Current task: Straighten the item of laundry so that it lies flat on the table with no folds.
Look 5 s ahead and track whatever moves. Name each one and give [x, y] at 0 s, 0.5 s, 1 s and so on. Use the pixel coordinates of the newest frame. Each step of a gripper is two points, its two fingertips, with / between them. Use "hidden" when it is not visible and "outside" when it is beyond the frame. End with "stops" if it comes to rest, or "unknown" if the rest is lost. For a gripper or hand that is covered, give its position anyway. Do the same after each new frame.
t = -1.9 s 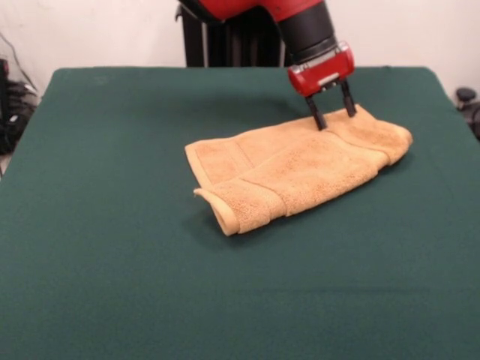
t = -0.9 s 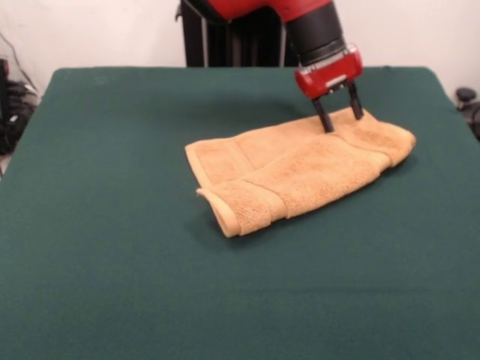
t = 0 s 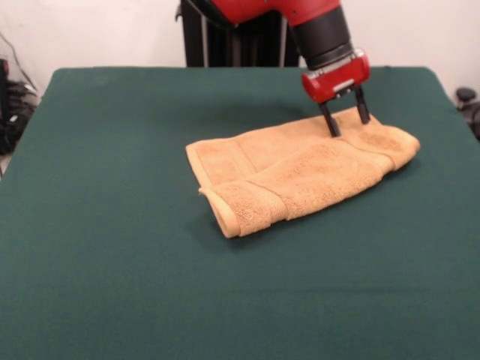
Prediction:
orange towel: [296, 169] [297, 170] [300, 173] [303, 176] [305, 180] [307, 184] [309, 188] [309, 192] [310, 196] [310, 200] [309, 204]
gripper: [366, 122]/[344, 132] [367, 124]/[344, 134] [374, 128]/[352, 139] [379, 134]/[357, 145] [382, 139]/[360, 149] [389, 146]/[366, 157] [393, 157]/[368, 167] [391, 161]/[365, 171] [389, 172]/[363, 181] [391, 180]/[364, 189] [396, 185]/[368, 194]

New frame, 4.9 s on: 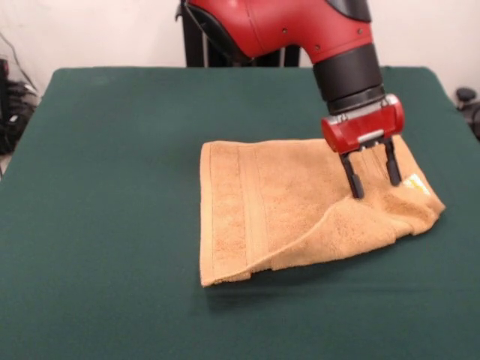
gripper: [395, 184]/[367, 193] [406, 188]/[377, 198] [418, 189]/[389, 199] [428, 188]/[398, 199] [428, 189]/[397, 199] [437, 188]/[405, 198] [462, 178]/[426, 188] [465, 180]/[429, 192] [443, 195]/[411, 209] [456, 190]/[425, 204] [460, 152]/[428, 167]

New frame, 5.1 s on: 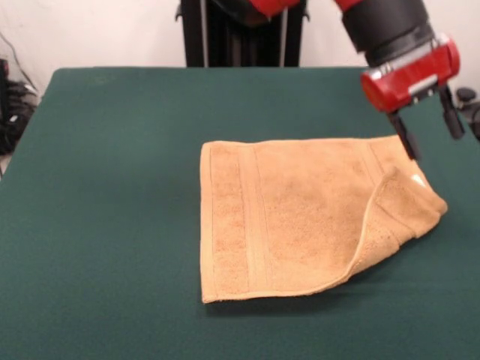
gripper: [459, 136]/[426, 152] [452, 97]/[418, 114] [451, 112]/[419, 129] [443, 140]/[416, 158] [423, 150]/[397, 168] [429, 155]/[403, 171] outside/[459, 164] outside outside outside outside/[459, 174]

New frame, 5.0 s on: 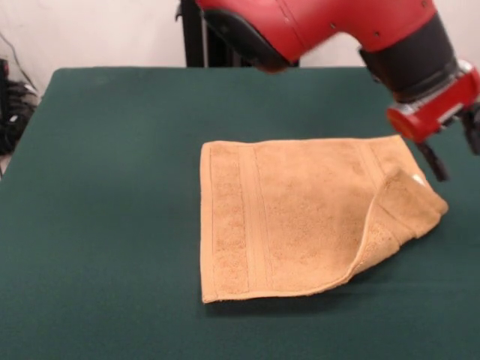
orange towel: [308, 212] [308, 212] [308, 212] [309, 213] [313, 215] [322, 221] stops
gripper: outside/[455, 173] [396, 150]/[369, 168] [376, 151]/[350, 170] [374, 162]/[349, 179] [408, 186]/[384, 203] [431, 188]/[409, 206] [408, 167]/[380, 185] [362, 143]/[334, 159] [313, 75]/[285, 88] [279, 30]/[244, 36] [286, 158]/[252, 168]

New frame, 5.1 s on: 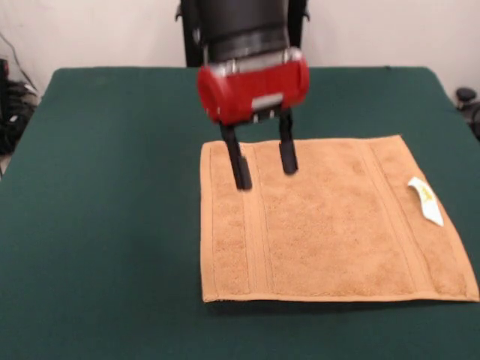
gripper: [287, 174]/[253, 185] [296, 206]/[267, 219] [304, 213]/[276, 226] [354, 228]/[329, 239] [376, 229]/[348, 238] [265, 251]/[230, 268] [288, 248]/[259, 268] [310, 272]/[281, 287] [332, 251]/[304, 259] [305, 230]/[274, 249] [280, 208]/[254, 228]

